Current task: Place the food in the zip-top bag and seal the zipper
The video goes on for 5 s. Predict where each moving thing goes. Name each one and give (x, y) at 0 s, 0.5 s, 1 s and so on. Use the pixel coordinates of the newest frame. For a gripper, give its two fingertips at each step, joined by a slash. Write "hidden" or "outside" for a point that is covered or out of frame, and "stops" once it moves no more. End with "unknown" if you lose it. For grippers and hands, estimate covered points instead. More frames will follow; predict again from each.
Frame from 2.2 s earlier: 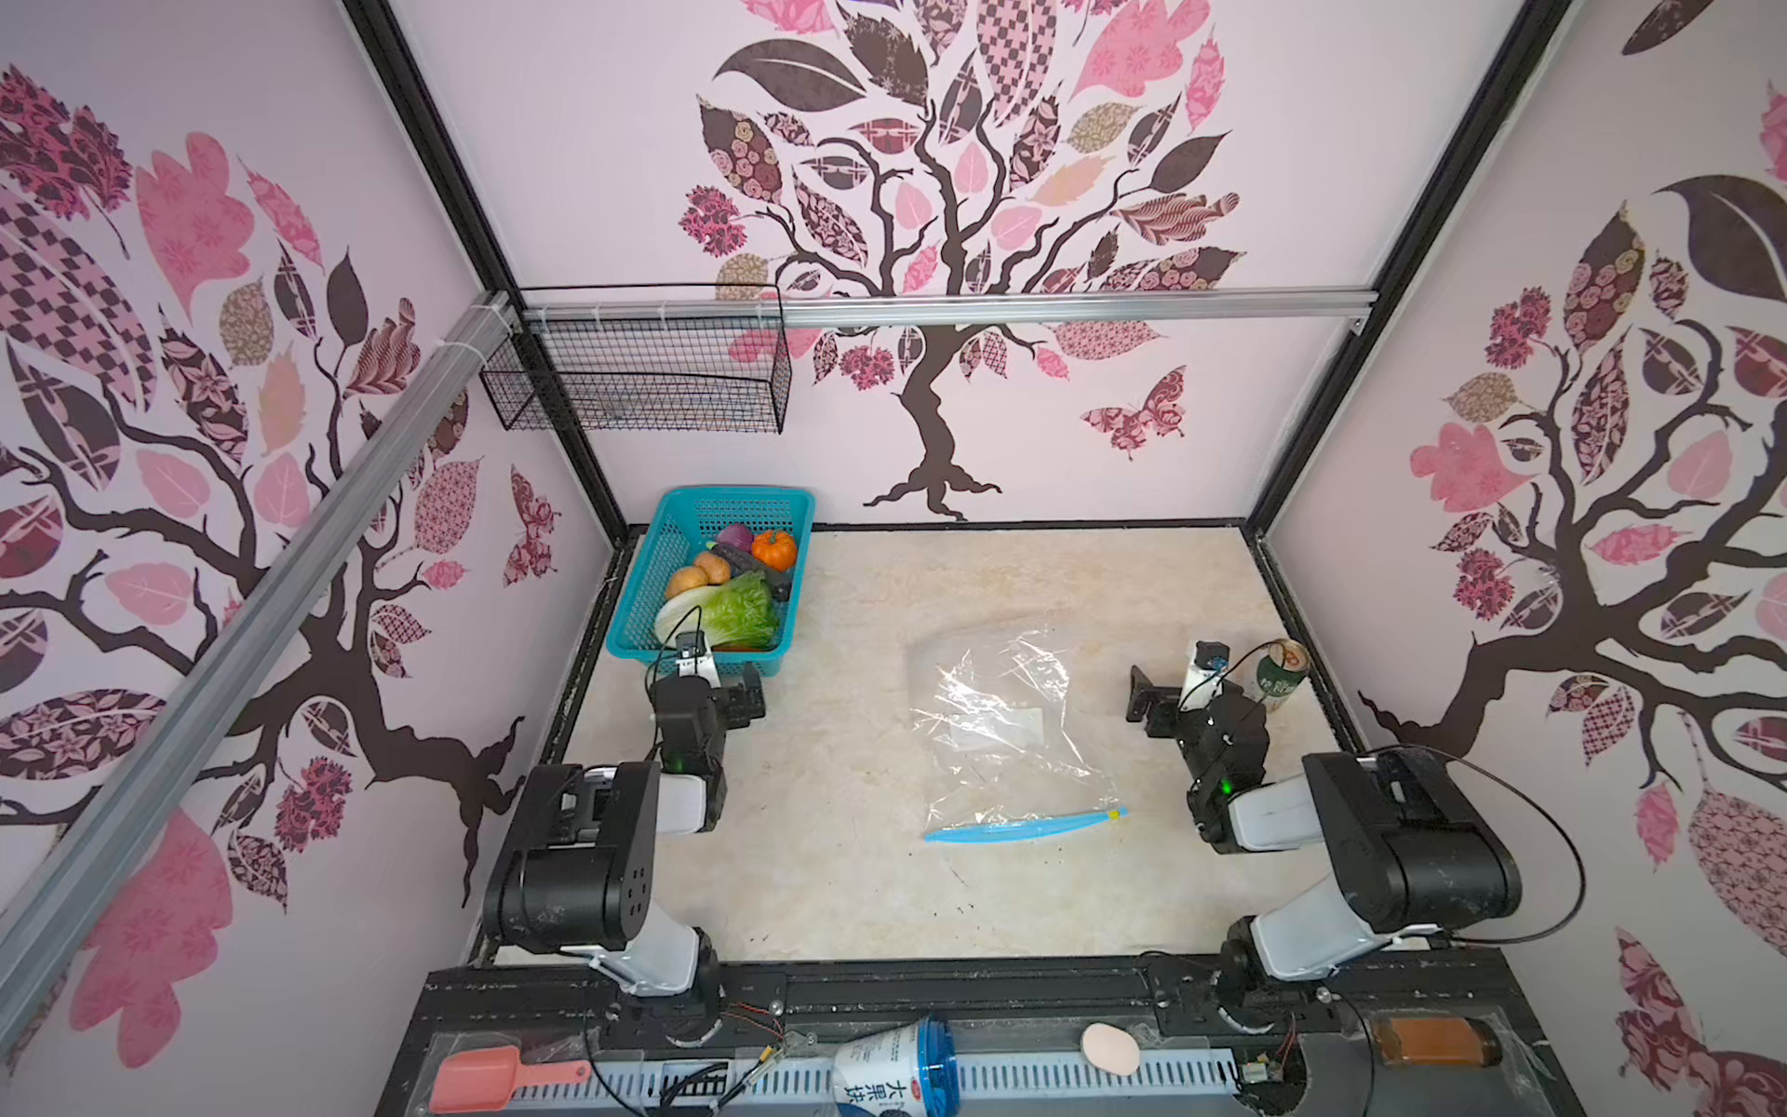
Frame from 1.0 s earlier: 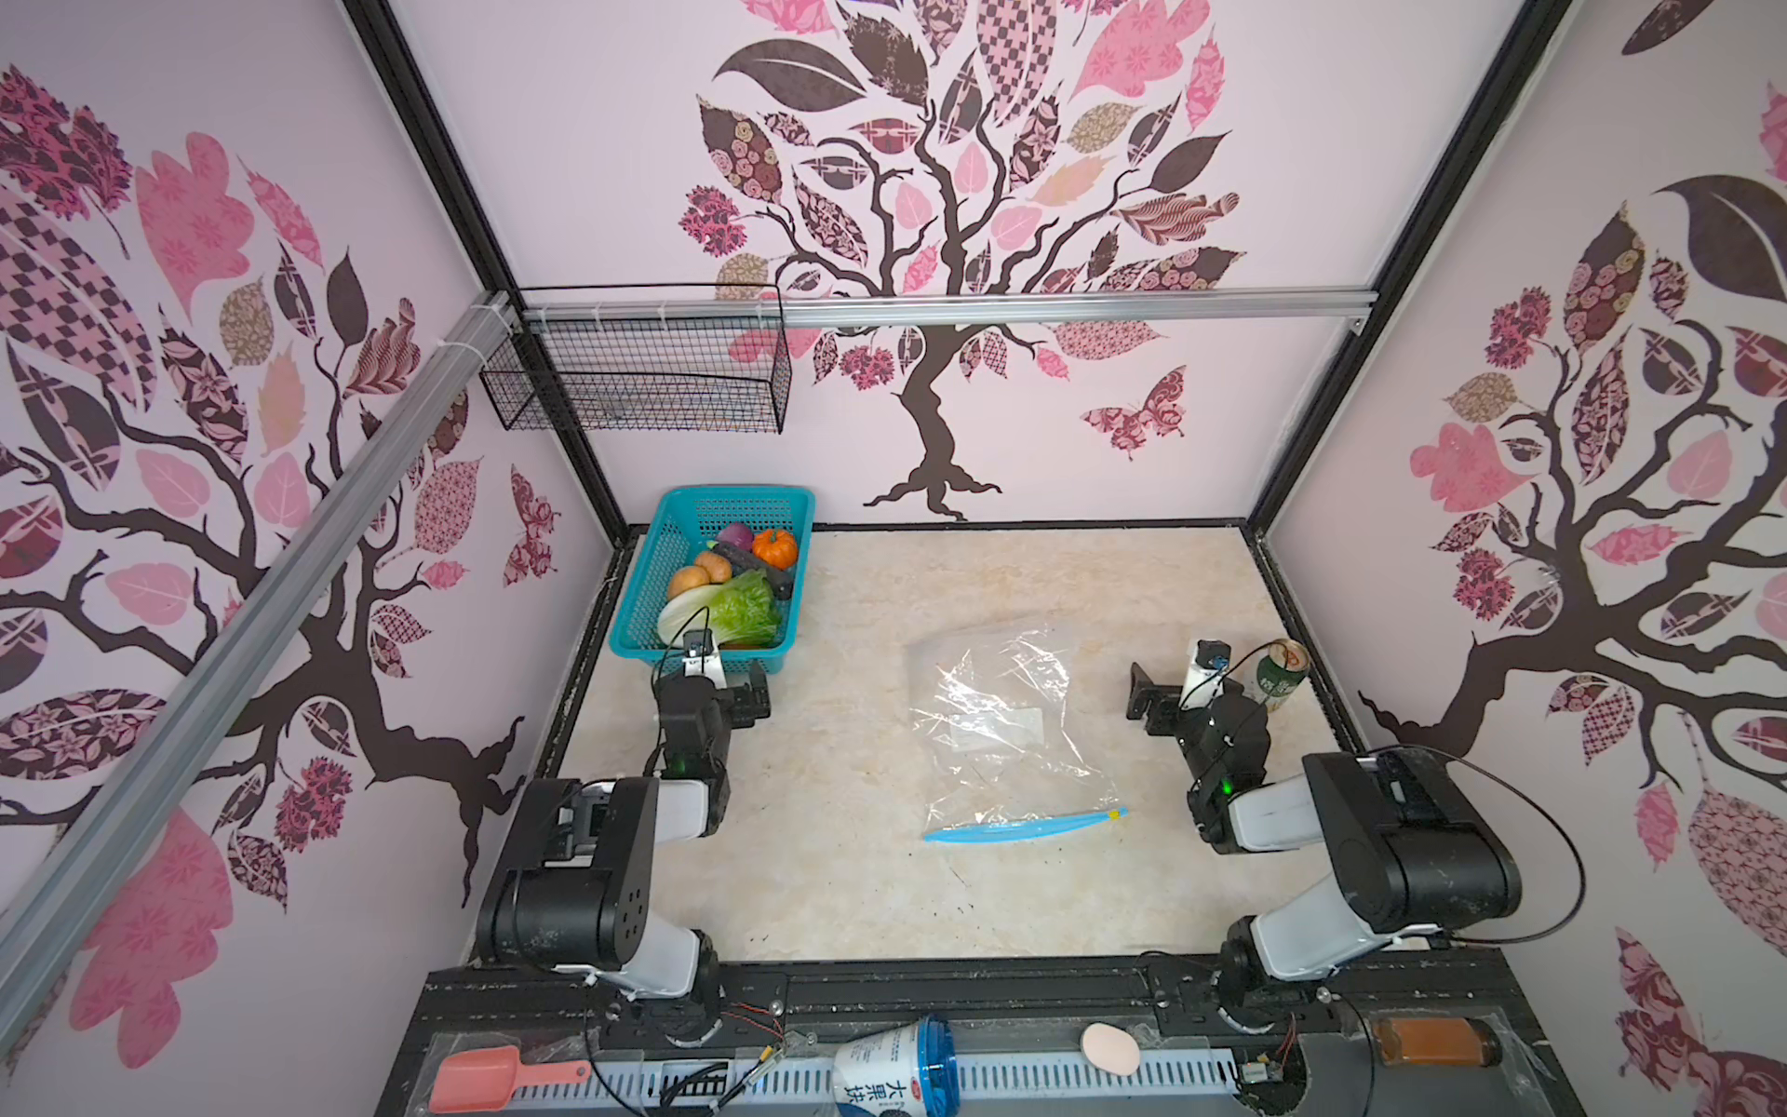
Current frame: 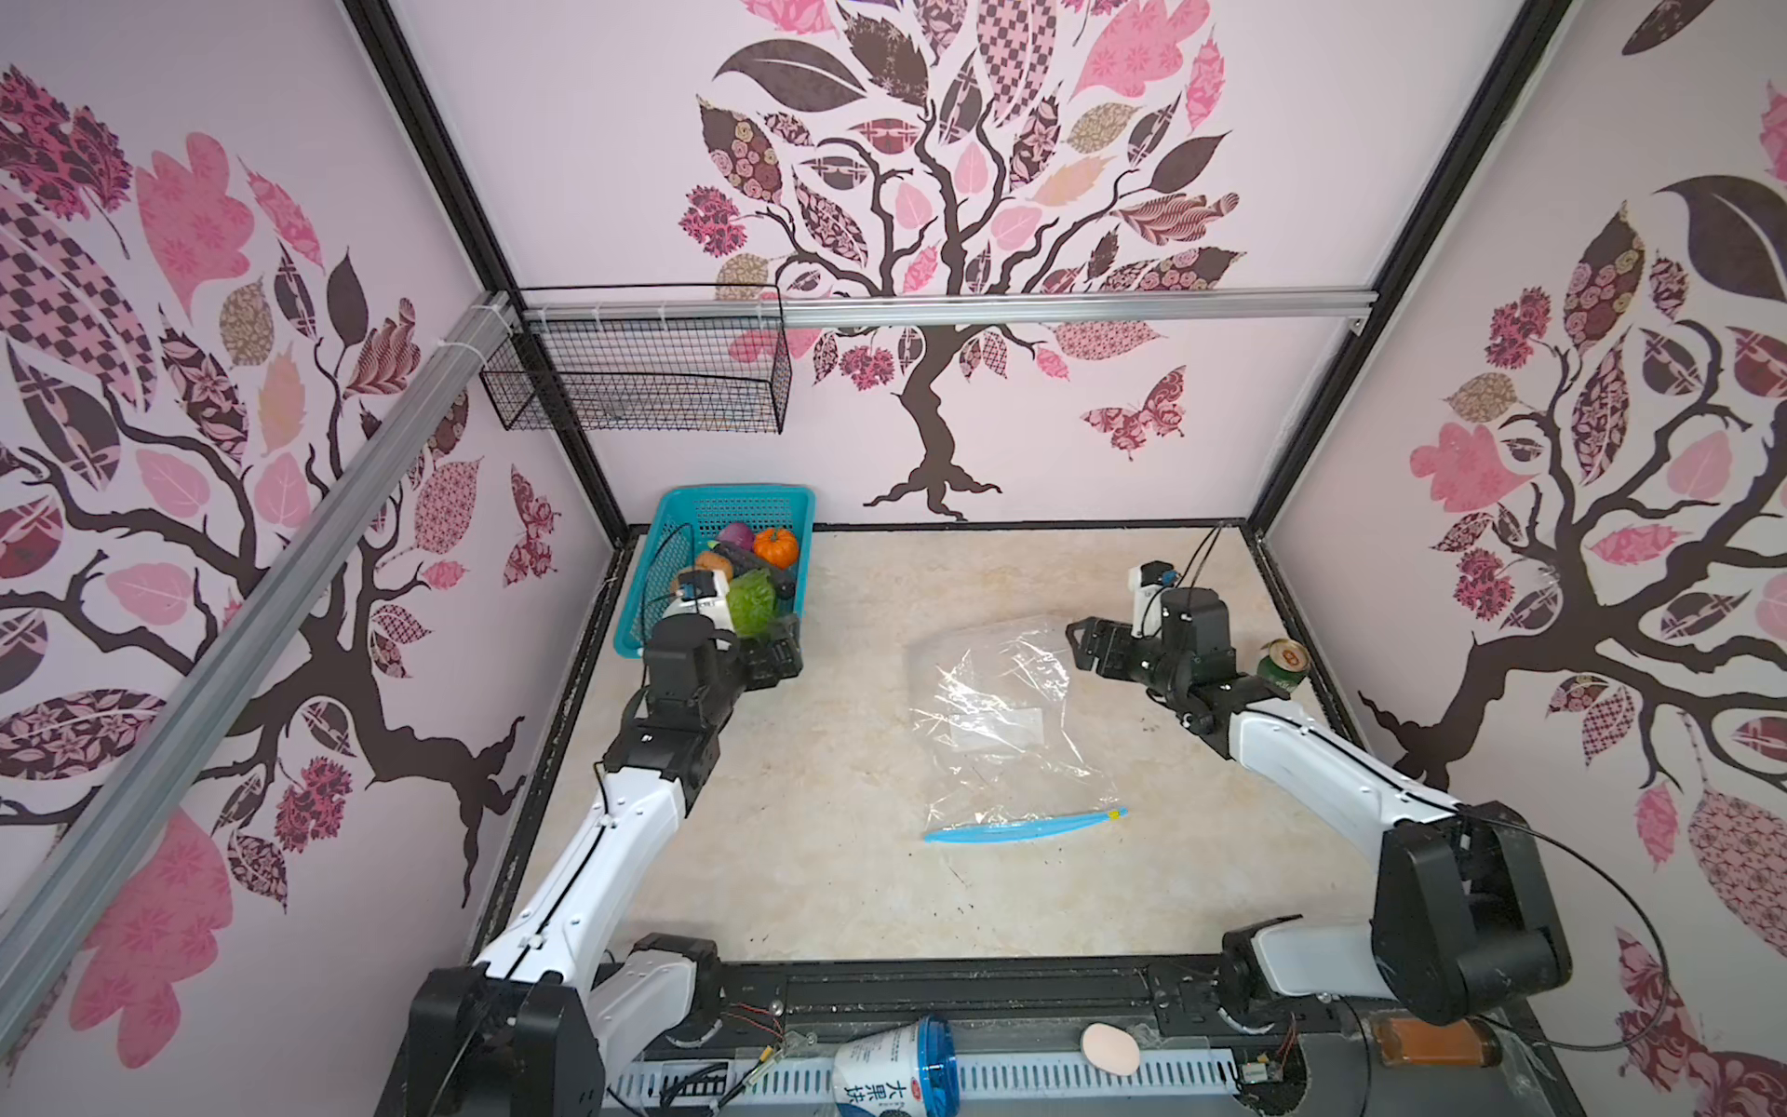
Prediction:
clear zip-top bag with blue zipper: (1002, 729) (1001, 725) (1008, 718) (1026, 704) (1023, 703) (1027, 700) (1025, 695) (1028, 686) (1031, 684) (1026, 690) (1022, 695)
robot's left gripper: (732, 630)/(797, 619) (827, 667)/(885, 665) (849, 683)/(907, 684) (847, 684)/(905, 683) (839, 685)/(898, 681) (819, 686)/(880, 677) (817, 685)/(877, 674) (818, 684)/(878, 673) (833, 680)/(890, 668) (869, 662)/(914, 653) (882, 661)/(911, 650)
robot's right gripper: (1066, 630)/(1114, 637) (1044, 700)/(1085, 704) (1056, 690)/(1056, 690) (1067, 693)/(1104, 708) (975, 745)/(1021, 718) (964, 813)/(1001, 772) (977, 787)/(1003, 756) (983, 766)/(984, 765) (986, 712)/(986, 712) (956, 705)/(956, 705) (956, 726)/(956, 726)

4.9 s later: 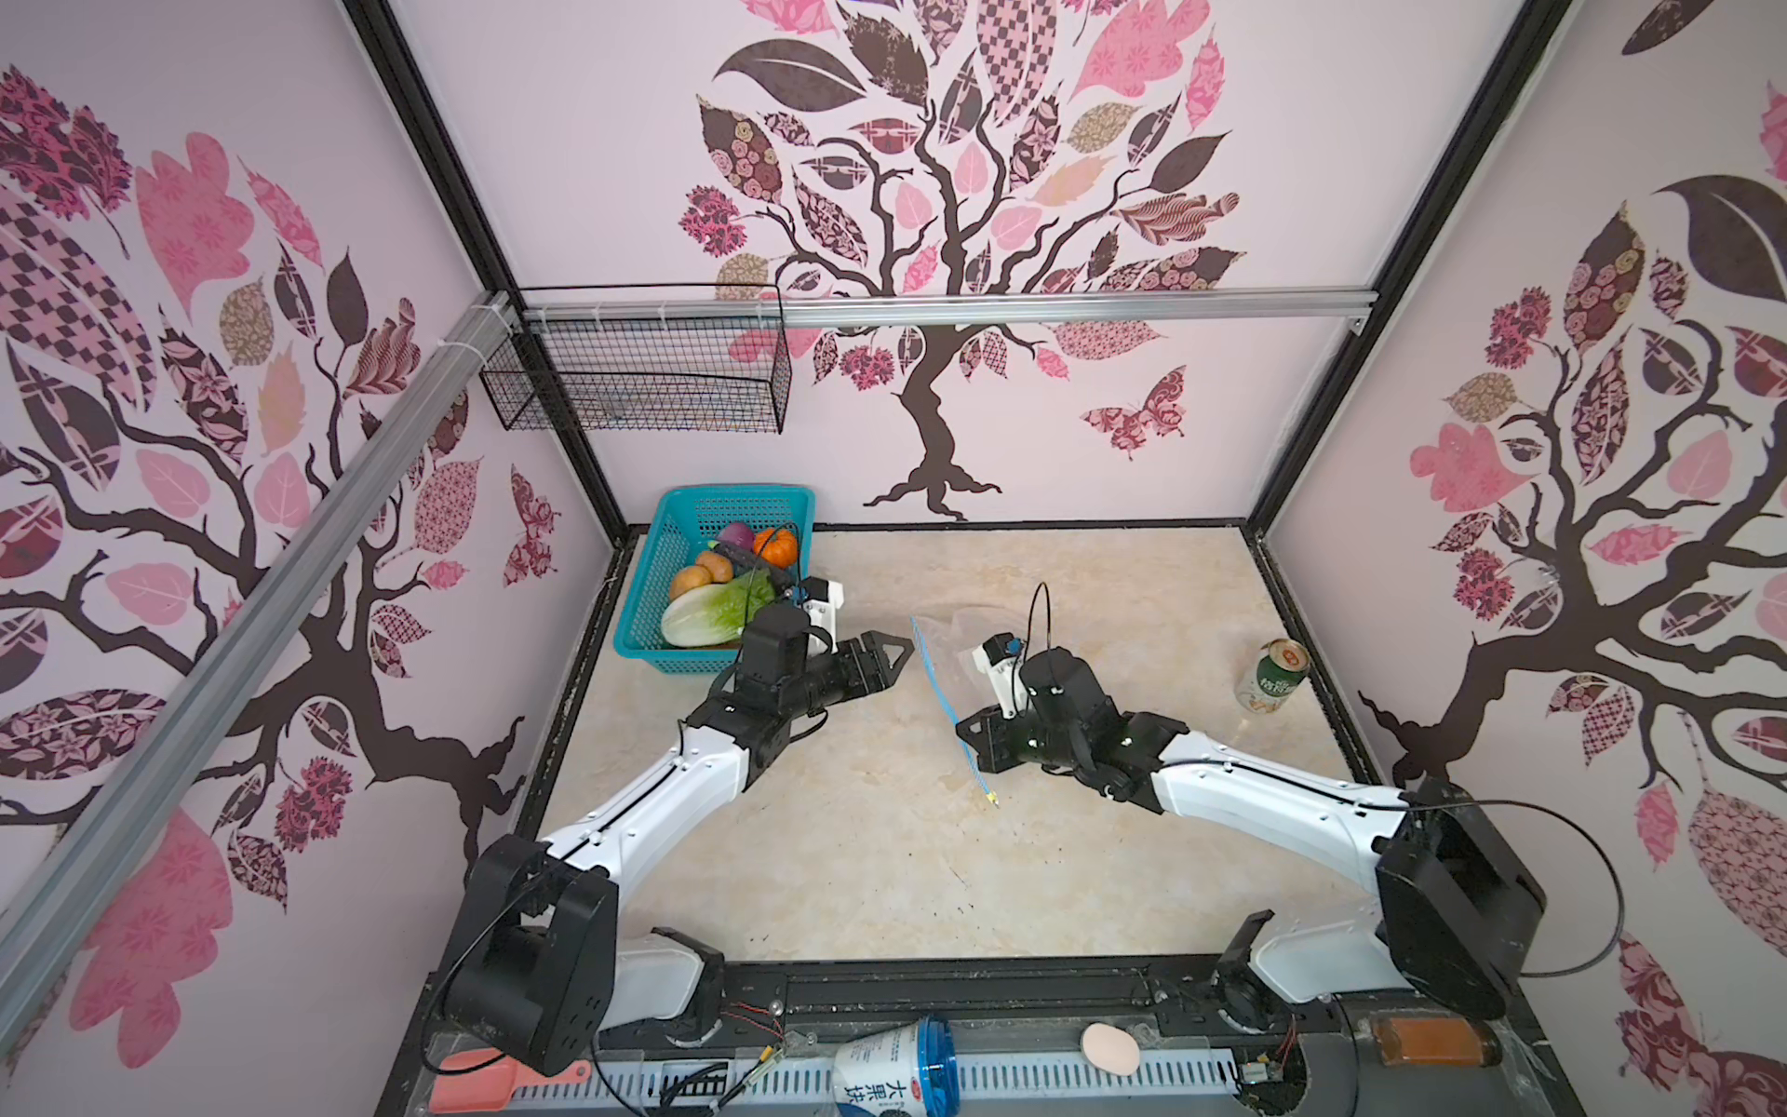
robot's left gripper: (878, 657)/(912, 646) (892, 662)/(920, 651) (894, 642)/(921, 633) (898, 645)/(919, 639) (900, 649)/(922, 642) (922, 645)/(923, 645) (921, 638)/(922, 637) (915, 639)/(925, 636) (910, 671)/(943, 657) (952, 686)/(953, 686) (996, 689)/(1001, 688)
robot's right gripper: (958, 729)/(958, 729) (956, 730)/(957, 730) (954, 729)/(955, 729) (953, 727)/(953, 727) (952, 727)/(952, 727) (944, 732)/(950, 729) (939, 724)/(959, 715) (959, 697)/(960, 696) (973, 681)/(974, 681) (1010, 669)/(1011, 669) (1047, 662)/(1048, 662)

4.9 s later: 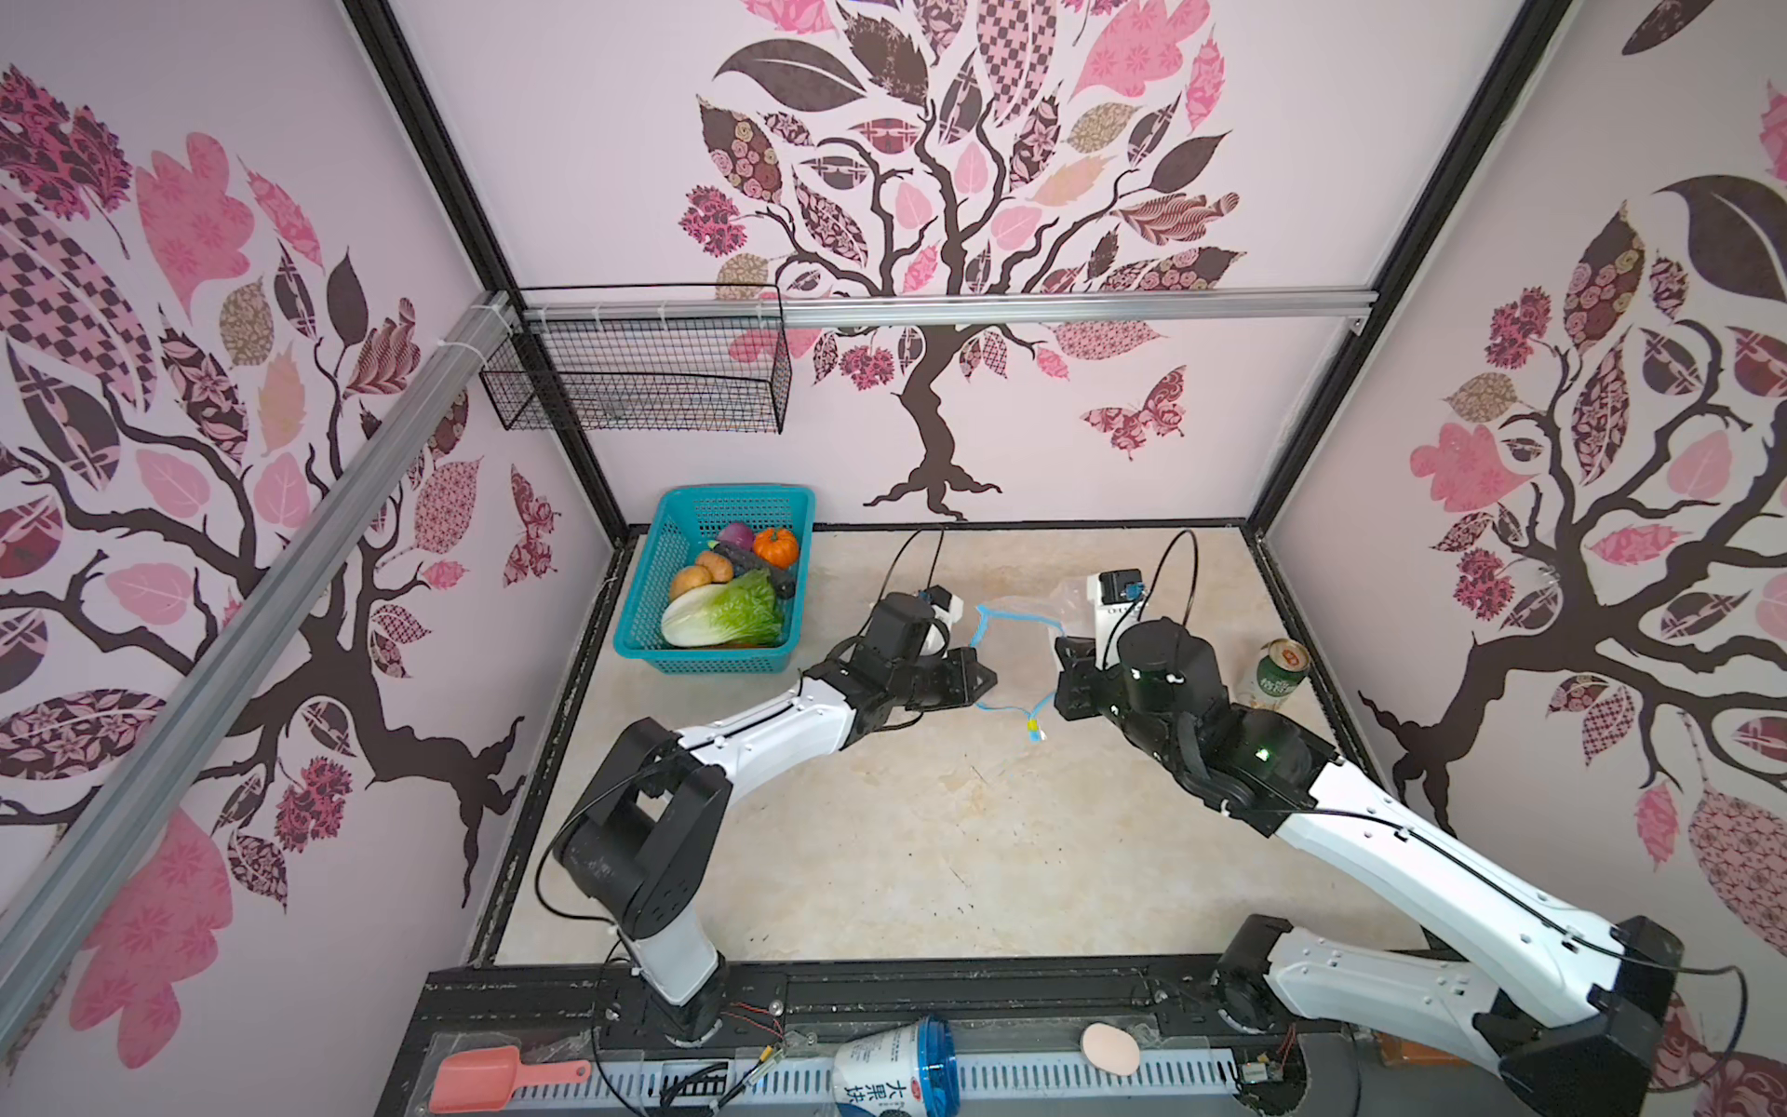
teal plastic basket: (718, 575) (718, 575) (718, 575) (718, 575) (734, 598) (774, 656) (791, 681) stops
small orange pumpkin: (776, 547) (776, 547) hidden hidden (801, 570) (843, 626) (861, 646) stops
dark eggplant: (759, 572) (759, 572) hidden hidden hidden (824, 665) hidden (835, 679) stops
purple onion: (734, 542) (734, 542) hidden (734, 542) (757, 561) (801, 615) (819, 634) (821, 637) (821, 637) hidden hidden
brown potato: (712, 570) (712, 570) (712, 570) (712, 570) (732, 586) (769, 642) hidden (787, 670) stops
yellow-orange potato: (690, 584) (690, 584) (690, 584) (690, 584) (706, 606) (744, 662) hidden (759, 687) stops
green napa cabbage: (718, 612) (718, 612) (718, 612) (718, 612) (734, 639) (767, 702) (785, 728) stops
orange carrot: (729, 645) (729, 645) hidden hidden hidden hidden (793, 779) stops
robot's left gripper: (993, 679)/(994, 679) (938, 679)/(980, 668) (794, 608)/(846, 596) (780, 633)/(833, 626) (798, 672)/(851, 661) (842, 752)/(895, 740) (849, 754)/(904, 741) (821, 617)/(876, 610) (836, 610)/(883, 613) (837, 635)/(883, 639) (838, 639)/(884, 643)
robot's right gripper: (1056, 643)/(1057, 643) (1030, 688)/(1031, 688) stops

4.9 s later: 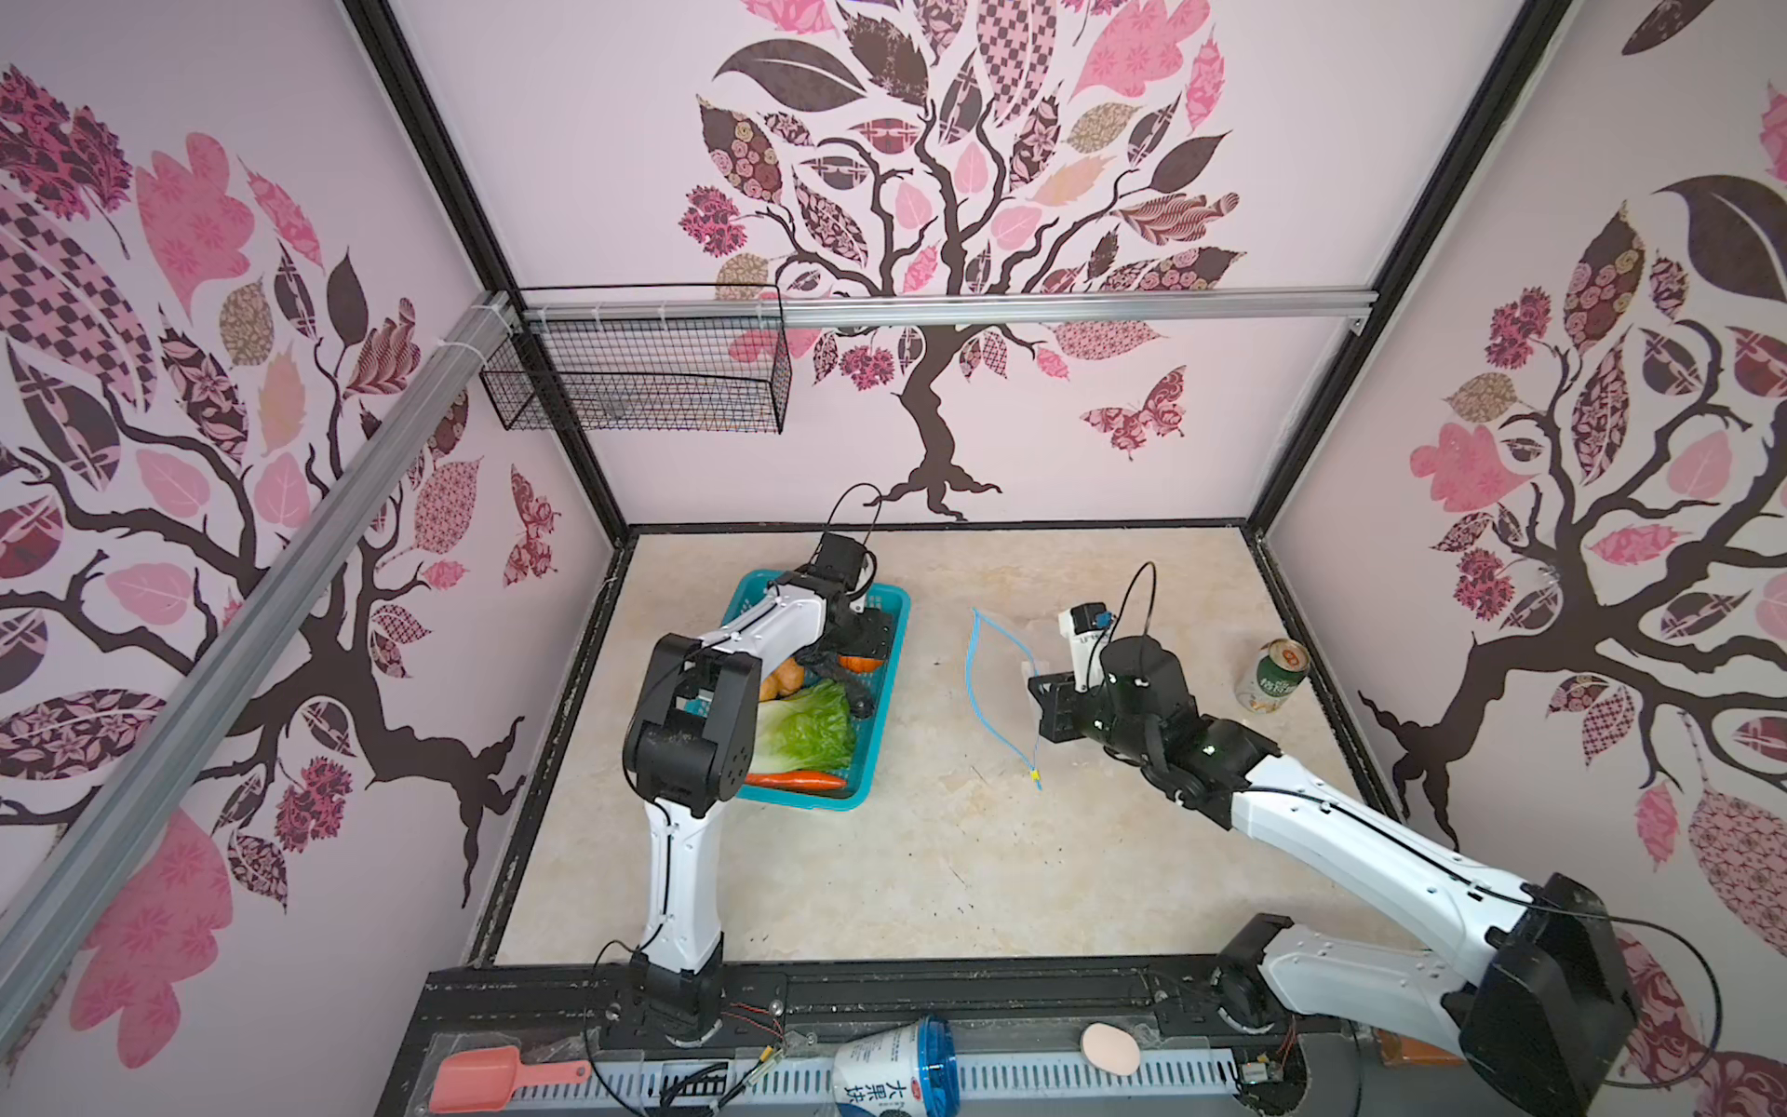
small orange pumpkin: (860, 651) (858, 649) (855, 626) (854, 622) (915, 647) (968, 672) (965, 687) (974, 704) hidden hidden hidden
robot's left gripper: (838, 639)/(884, 643) (841, 639)/(881, 642) (834, 616)/(875, 616) (825, 609)/(868, 604) (886, 642)/(920, 634) (953, 669)/(984, 664) (941, 690)/(977, 684) (948, 708)/(991, 708) (940, 711)/(998, 711) (892, 665)/(951, 657) (804, 646)/(862, 630)

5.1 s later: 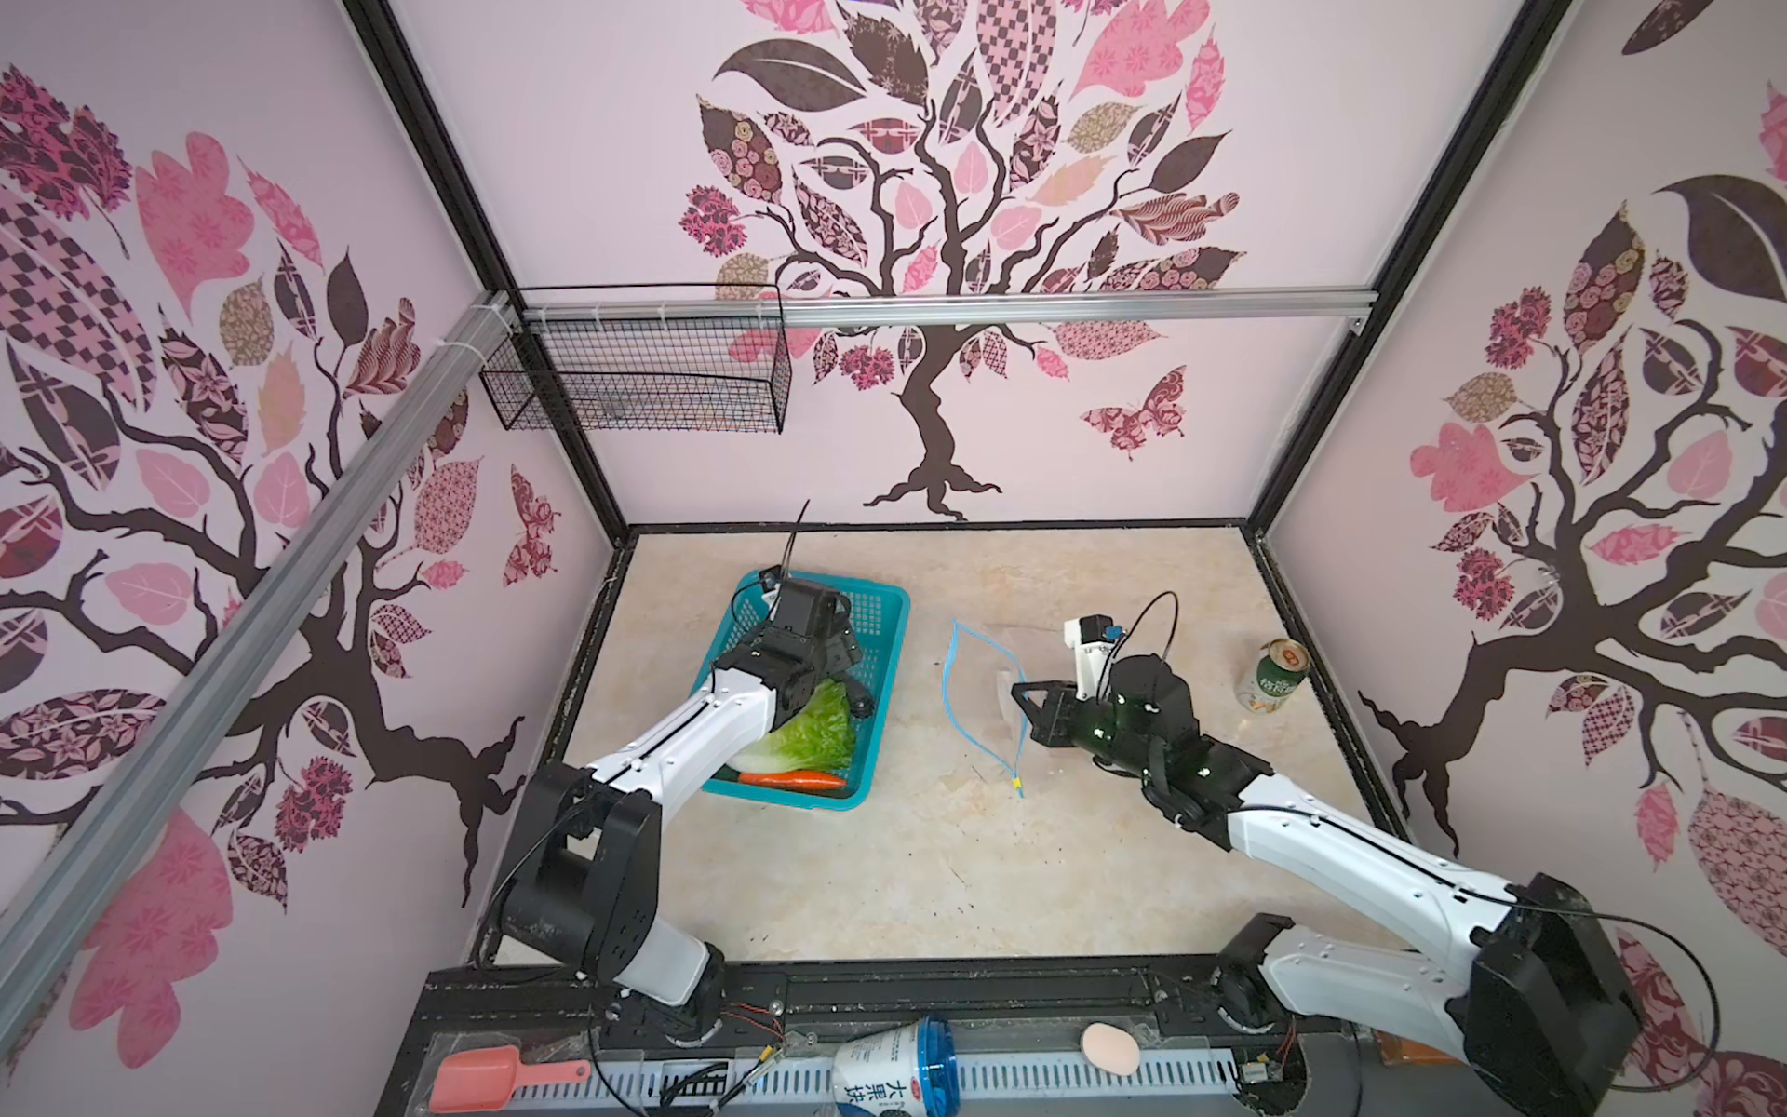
dark eggplant: (835, 679) (835, 679) (834, 677) (832, 673) (826, 654) (859, 661) (917, 677) (947, 673) (971, 713) (986, 729) (991, 729)
robot's left gripper: (790, 652)/(844, 633) (794, 670)/(837, 652) (812, 662)/(846, 648) (822, 655)/(840, 648) (810, 616)/(830, 608) (832, 624)/(852, 616) (937, 644)/(956, 639) (949, 641)/(967, 637) (977, 678)/(999, 676) (962, 692)/(1013, 690) (905, 678)/(952, 670)

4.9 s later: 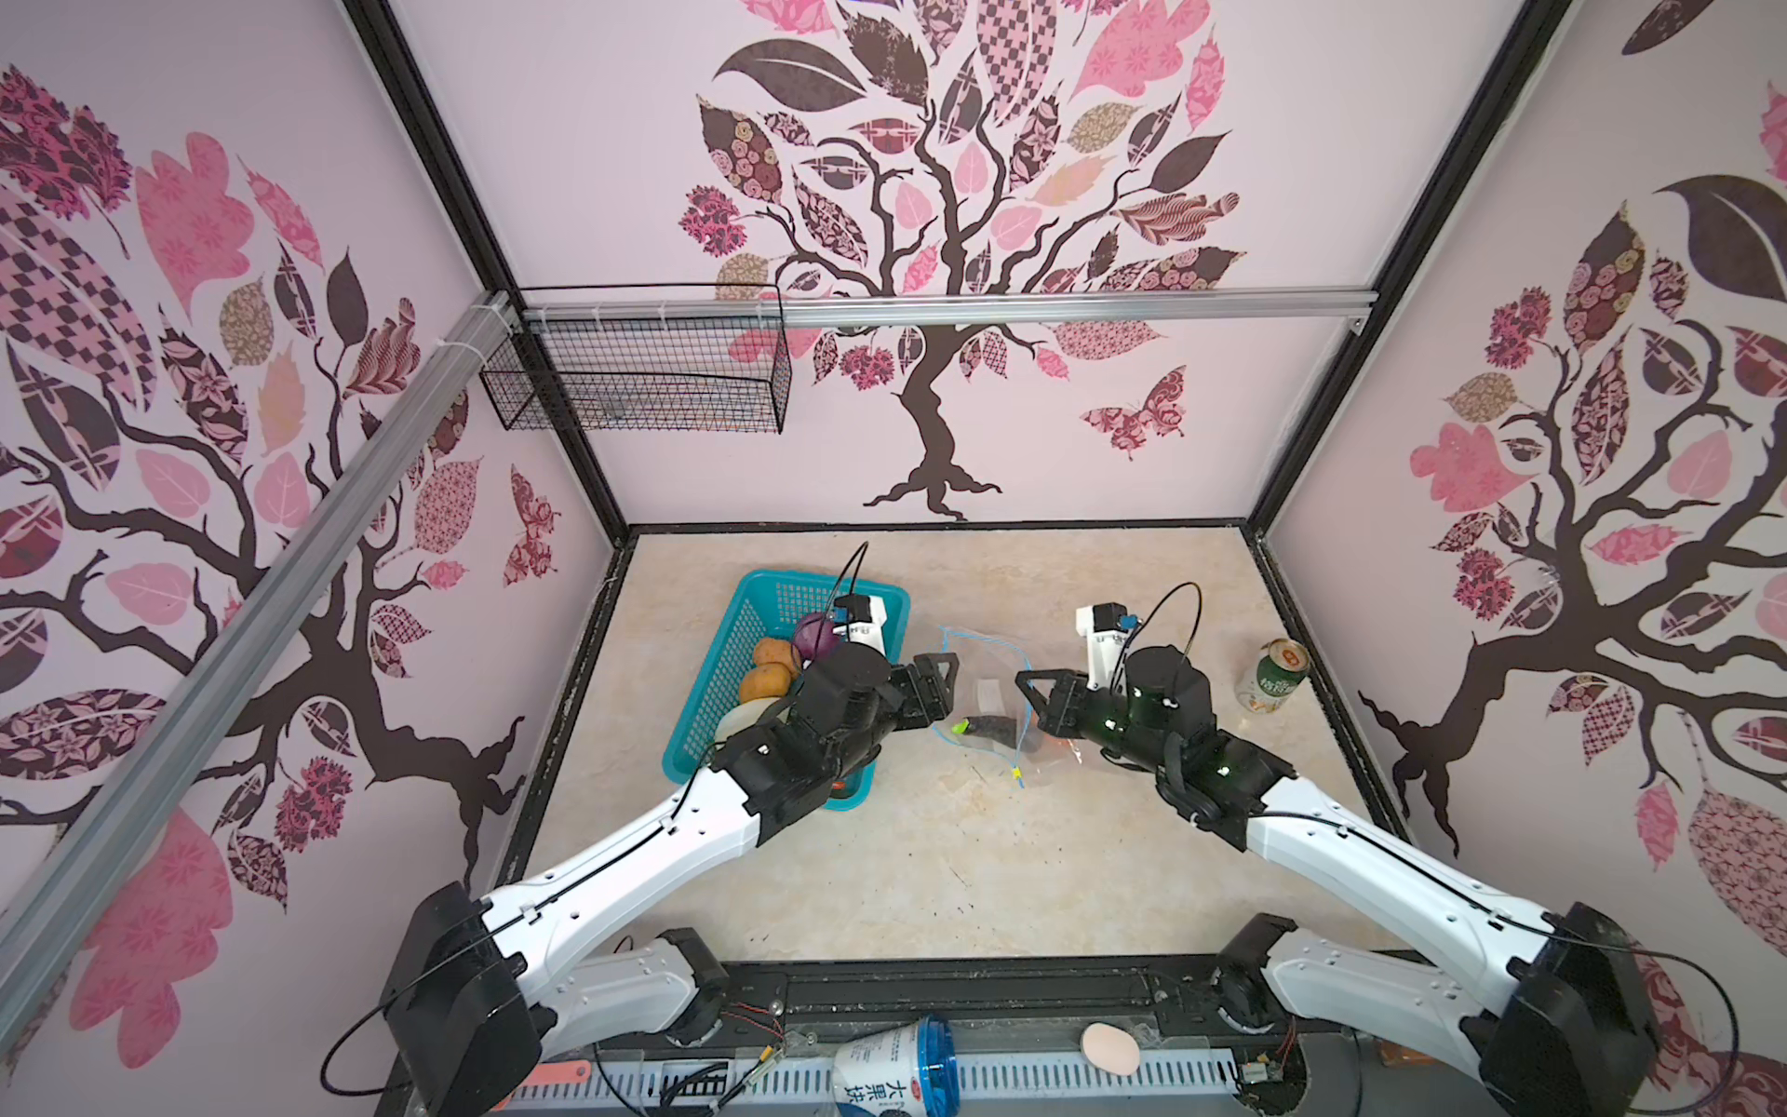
clear zip-top bag with blue zipper: (1019, 704) (1019, 704) (1014, 663) (1047, 683) (1048, 697) stops
small orange pumpkin: (1055, 729) (1055, 726) (1009, 688) (1089, 725) (1089, 737) hidden hidden hidden hidden hidden hidden
dark eggplant: (991, 729) (991, 732) (1001, 707) (1063, 746) stops
yellow-orange potato: (765, 684) (765, 684) (765, 684) (765, 684) (765, 684) hidden (765, 684) (768, 684) (771, 684) (778, 672) (786, 654)
robot's left gripper: (908, 670)/(957, 662) (943, 715)/(944, 715) (970, 637)/(971, 637) (996, 664)/(998, 664) (950, 673)/(995, 674) (803, 618)/(852, 602) (742, 641)/(804, 624) (743, 671)/(801, 665) (759, 674)/(794, 670) (763, 651)/(798, 645) (781, 626)/(813, 617)
robot's right gripper: (1017, 678)/(1018, 678) (1019, 683)/(1019, 683) (1056, 640)/(1056, 639) (1081, 649)/(1082, 648) (1049, 678)/(1050, 678) (1046, 671)/(1047, 671) (1046, 678)/(1046, 677) (1036, 685)/(1036, 685) stops

